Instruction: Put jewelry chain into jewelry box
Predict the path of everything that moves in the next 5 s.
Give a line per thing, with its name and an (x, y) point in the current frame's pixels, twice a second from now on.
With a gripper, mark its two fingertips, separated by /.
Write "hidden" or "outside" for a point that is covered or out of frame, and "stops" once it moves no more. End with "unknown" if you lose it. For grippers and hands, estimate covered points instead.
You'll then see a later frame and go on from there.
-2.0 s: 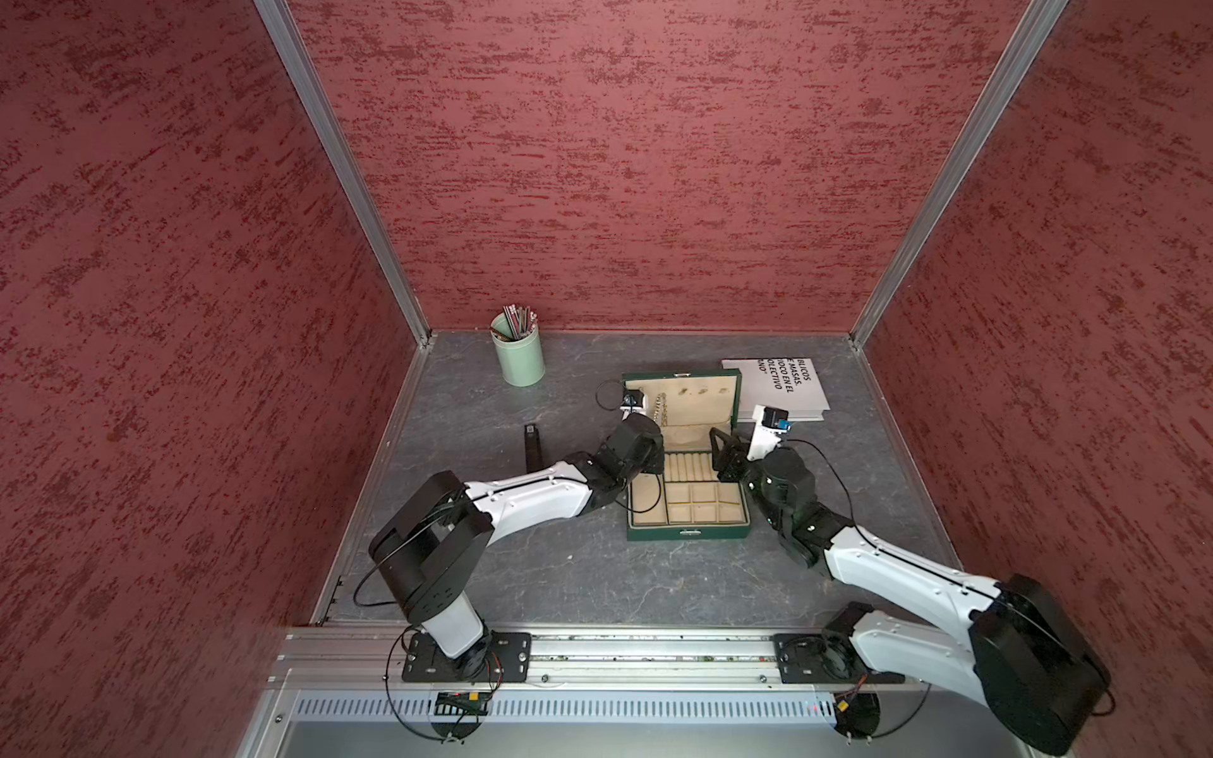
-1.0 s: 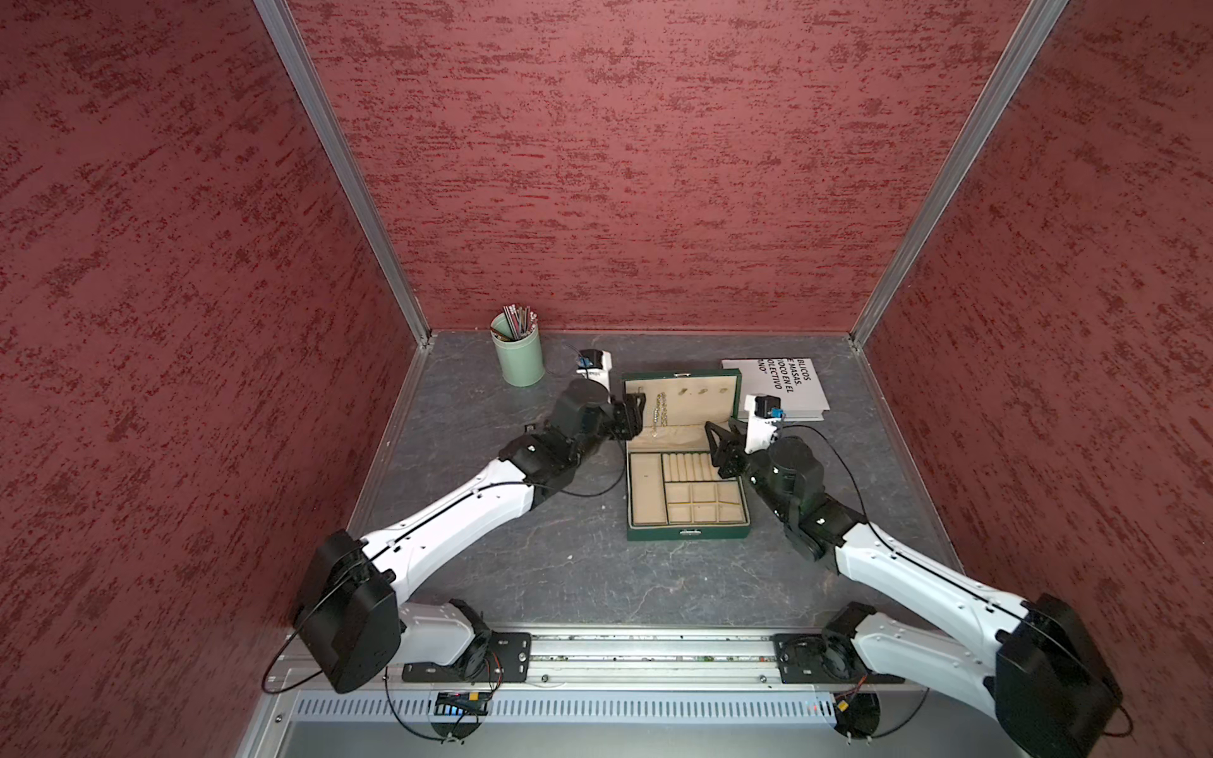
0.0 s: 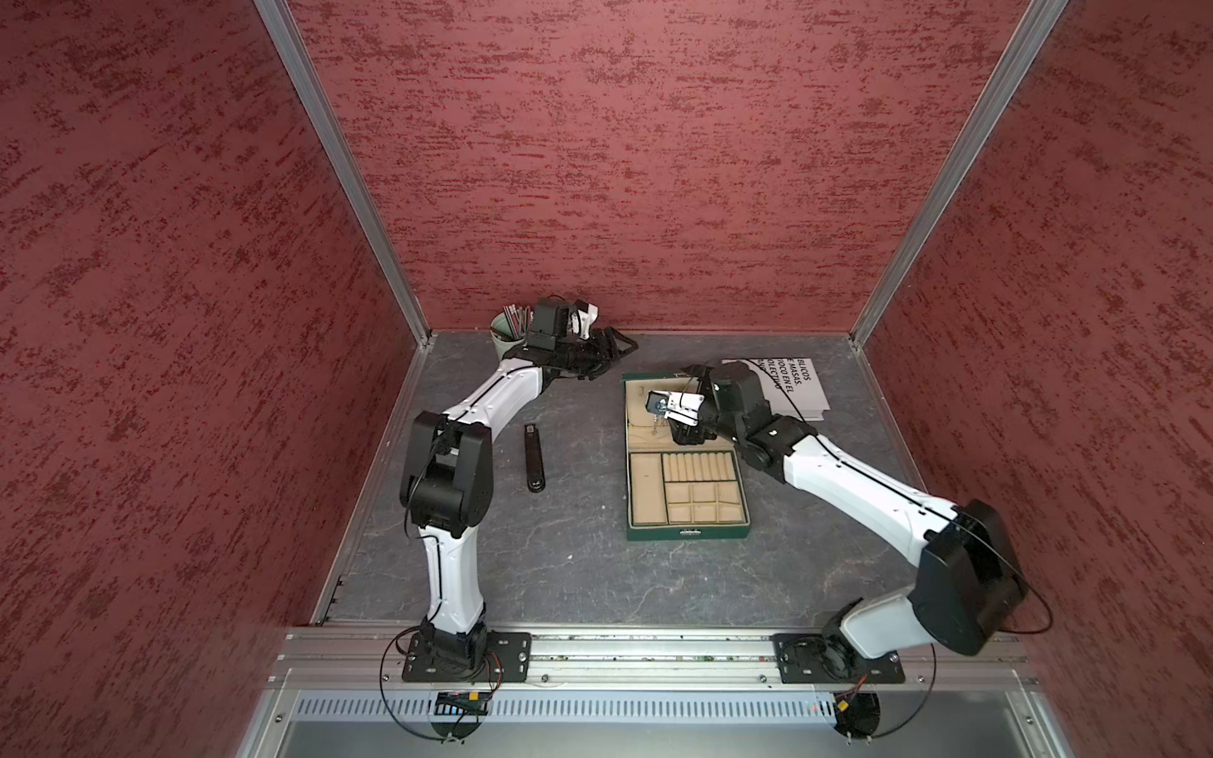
robot's right gripper: (672, 417)/(685, 370) (672, 397)/(677, 353) (670, 398)/(673, 356) (669, 398)/(670, 360) (666, 393)/(667, 361) (663, 393)/(664, 370) (663, 388)/(664, 371) (662, 386)/(663, 371) (662, 387)/(663, 369) (659, 388)/(664, 355) (664, 379)/(671, 343)

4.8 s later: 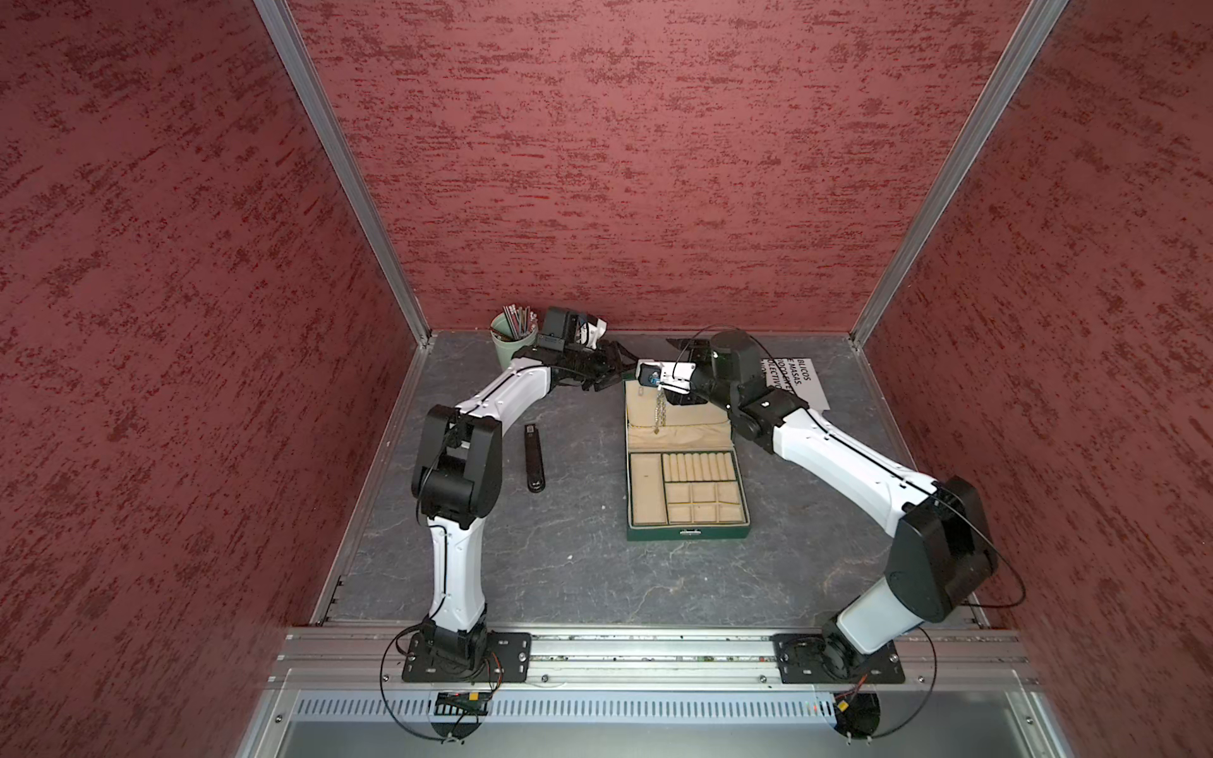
robot's right gripper: (662, 376)/(669, 341) (665, 392)/(672, 354) (665, 393)/(671, 353) (663, 396)/(667, 359) (661, 399)/(664, 361) (660, 395)/(662, 366) (662, 393)/(665, 365) (664, 394)/(668, 363) (668, 388)/(673, 359) stops

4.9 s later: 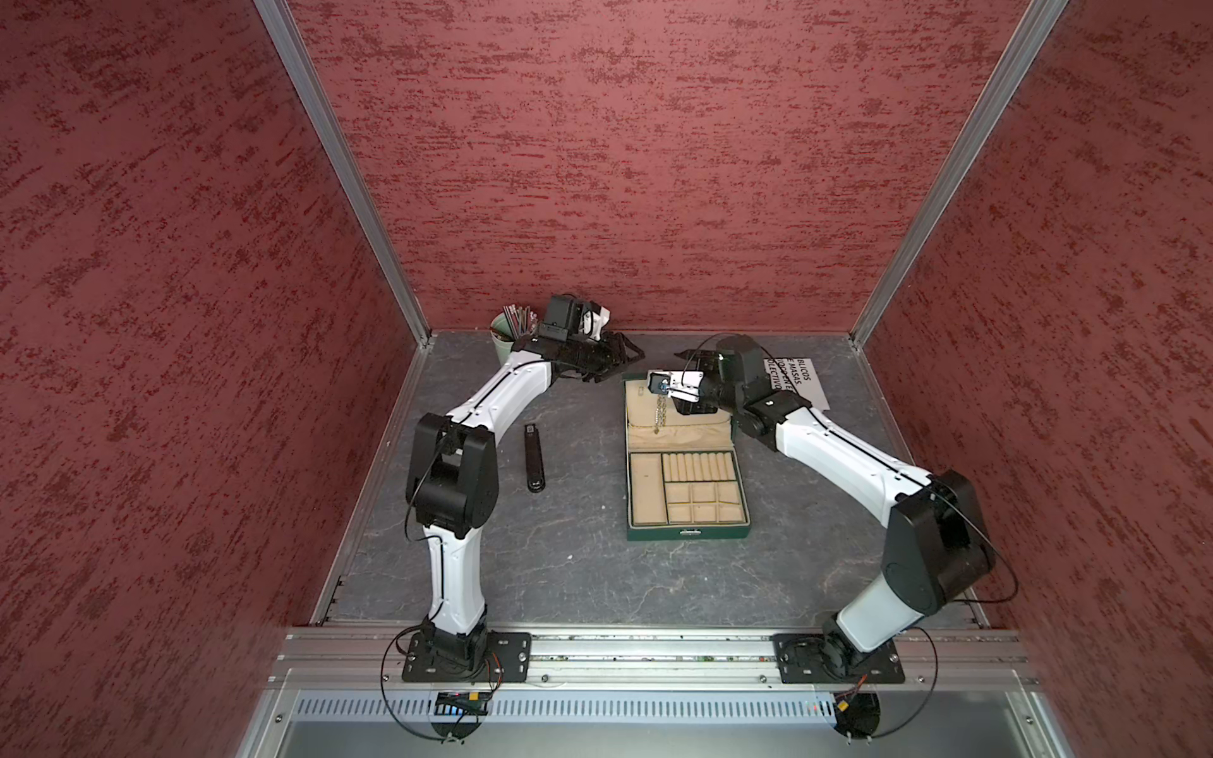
robot's left gripper: (627, 366)/(644, 355) (627, 366)/(644, 355) (627, 366)/(644, 356) (627, 366)/(644, 356) (628, 367)/(644, 357) (628, 368)/(644, 358) (624, 374)/(641, 364) (571, 386)/(604, 369) (481, 447)/(528, 434) (483, 422)/(528, 421) (474, 418)/(518, 416)
robot's right gripper: (673, 389)/(679, 354) (672, 395)/(676, 357) (669, 396)/(673, 363) (668, 391)/(671, 361) (667, 389)/(670, 364) (667, 385)/(669, 367) (669, 394)/(675, 356) (708, 383)/(756, 356) (756, 419)/(808, 418) (774, 432)/(822, 433) (784, 415)/(831, 421)

